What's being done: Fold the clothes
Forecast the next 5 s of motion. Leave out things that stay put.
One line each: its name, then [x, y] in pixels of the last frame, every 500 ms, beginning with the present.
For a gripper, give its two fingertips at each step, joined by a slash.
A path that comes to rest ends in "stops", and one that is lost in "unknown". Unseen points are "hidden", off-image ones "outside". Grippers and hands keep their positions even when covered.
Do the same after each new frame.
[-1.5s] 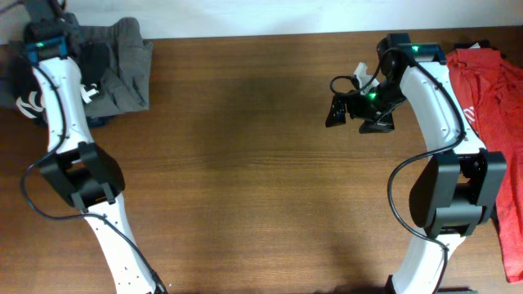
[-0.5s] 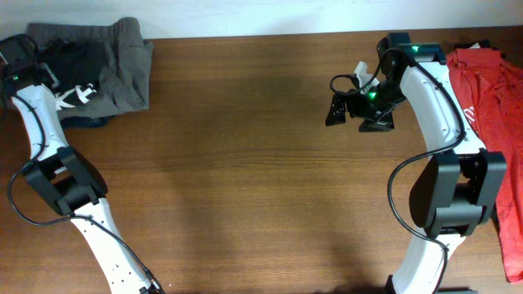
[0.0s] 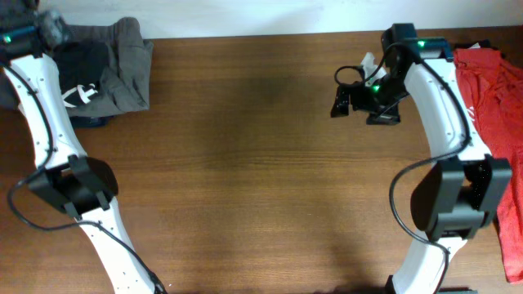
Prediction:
robot's left gripper: [8, 41]/[51, 25] [67, 22]/[114, 11] [149, 34]/[194, 35] [187, 36]/[237, 49] [221, 57]/[274, 82] [234, 31]/[291, 57] stops
robot's right gripper: [335, 114]/[369, 121] [365, 116]/[409, 123] [393, 144]/[446, 152] [398, 161]/[450, 171] [401, 153]/[454, 164] [406, 142]/[459, 153] [406, 143]/[459, 154] [406, 143]/[459, 154] [414, 148]/[469, 161] [415, 166]/[463, 179] [374, 174]/[417, 172]

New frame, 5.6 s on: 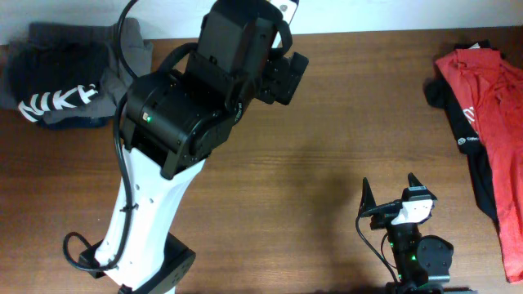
robot's left gripper: [230, 32]/[287, 57] [231, 32]/[287, 57] [228, 38]/[284, 64] [241, 51]/[293, 73] [174, 115]/[221, 124] [147, 176]/[191, 176] [144, 186]/[187, 184] [126, 189]/[170, 182] [120, 191]/[165, 183] [122, 190]/[167, 186] [127, 189]/[172, 186]

